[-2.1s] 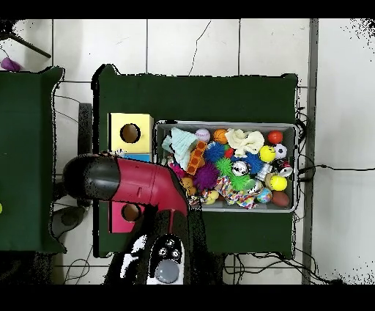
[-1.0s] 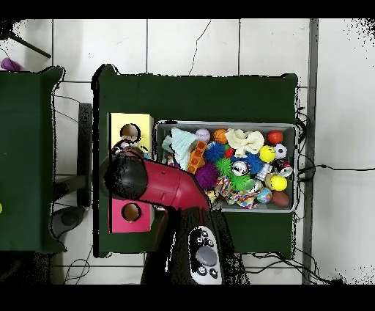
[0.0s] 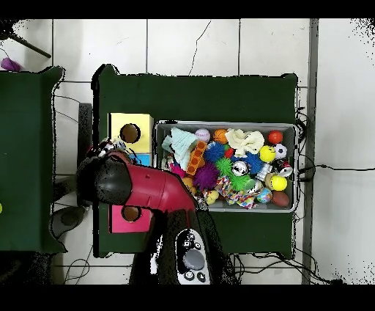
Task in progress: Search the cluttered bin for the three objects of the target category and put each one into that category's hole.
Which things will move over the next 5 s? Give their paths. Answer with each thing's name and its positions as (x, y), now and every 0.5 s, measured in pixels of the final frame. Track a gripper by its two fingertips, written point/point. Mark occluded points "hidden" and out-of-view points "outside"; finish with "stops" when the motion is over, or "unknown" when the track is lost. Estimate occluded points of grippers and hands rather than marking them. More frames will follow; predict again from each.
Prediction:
crushed silver can: (118, 148) (119, 152) (121, 156) (115, 157) (117, 163) (118, 158) (119, 160) (126, 158) (131, 158) (129, 158) (126, 158)
gripper: (122, 149)/(122, 149) (123, 156)/(123, 156) (124, 163)/(124, 163) (120, 165)/(120, 165) (122, 168)/(122, 168) (124, 164)/(124, 164) (125, 164)/(125, 164) (129, 163)/(129, 163) (136, 162)/(136, 162) (134, 161)/(134, 161) (131, 162)/(131, 162)

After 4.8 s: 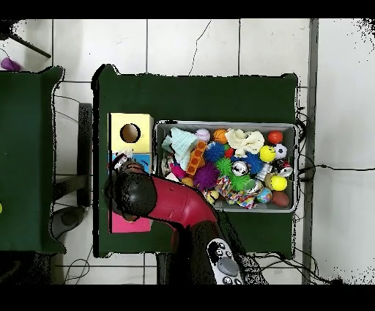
crushed silver can: (126, 158) (126, 158) (129, 162) (131, 164) (130, 166) (128, 168) (128, 168) (131, 170) (133, 172) stops
gripper: (132, 162)/(132, 162) (131, 163)/(131, 163) (136, 169)/(136, 169) (138, 167)/(138, 167) (136, 170)/(136, 170) (129, 170)/(138, 177) (129, 172)/(140, 178) (129, 173)/(140, 180) (126, 180)/(137, 187) (128, 175)/(137, 181) (136, 174)/(136, 174)

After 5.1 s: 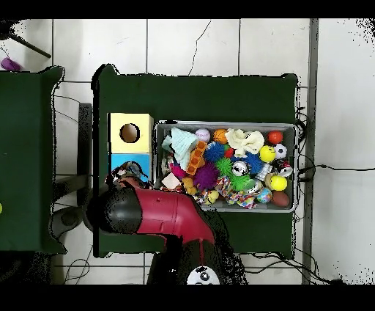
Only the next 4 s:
gripper: (137, 174)/(137, 174) (143, 175)/(143, 175) (151, 178)/(152, 179) (145, 185)/(158, 191) (146, 182)/(159, 188) (154, 184)/(166, 190) (142, 185)/(156, 188) (148, 201)/(162, 204) (159, 210)/(172, 214)

